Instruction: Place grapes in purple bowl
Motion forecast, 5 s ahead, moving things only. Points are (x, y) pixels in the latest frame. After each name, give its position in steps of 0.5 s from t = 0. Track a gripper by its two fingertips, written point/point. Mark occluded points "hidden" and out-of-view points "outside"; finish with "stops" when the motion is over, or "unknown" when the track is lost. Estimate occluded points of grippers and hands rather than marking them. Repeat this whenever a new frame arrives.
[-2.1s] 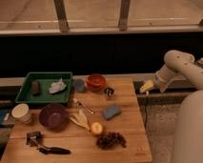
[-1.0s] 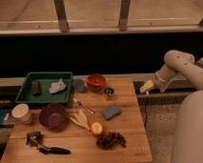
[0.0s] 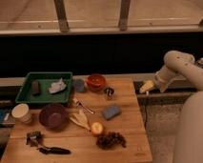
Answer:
bunch of dark grapes: (110, 140) (110, 140) (110, 140) (110, 140) (110, 140) (110, 140) (110, 140) (110, 140) (110, 140) (113, 139) (116, 138)
robot's right gripper: (141, 93)/(158, 91) (140, 104)/(157, 100) (132, 120)/(148, 112) (130, 123)/(147, 114) (122, 132)/(137, 118) (115, 137)/(129, 121) (106, 142)/(119, 124) (103, 144)/(115, 127) (102, 144)/(112, 130) (108, 140)/(111, 135) (110, 137)/(111, 136)

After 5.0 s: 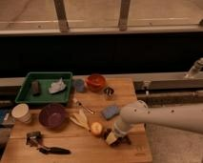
bunch of dark grapes: (116, 138) (120, 129) (120, 113) (115, 101) (111, 98) (109, 97) (93, 95) (79, 97) (68, 98) (66, 99) (58, 101)
robot's right gripper: (110, 137)/(111, 136) (116, 128)/(116, 127) (118, 111)/(119, 110) (107, 98)/(108, 97) (107, 97)/(107, 96) (105, 97)/(105, 96) (88, 96)/(89, 95) (71, 99)/(72, 98) (64, 99)/(65, 98) (64, 100)/(65, 99) (55, 102)/(55, 101)

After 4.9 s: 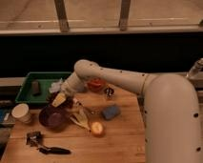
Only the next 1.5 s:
bunch of dark grapes: (59, 100) (52, 102) (44, 107) (46, 105)
robot's right gripper: (56, 101)/(57, 101) (48, 104)/(48, 104) (36, 110)/(37, 109) (41, 112)/(45, 101)

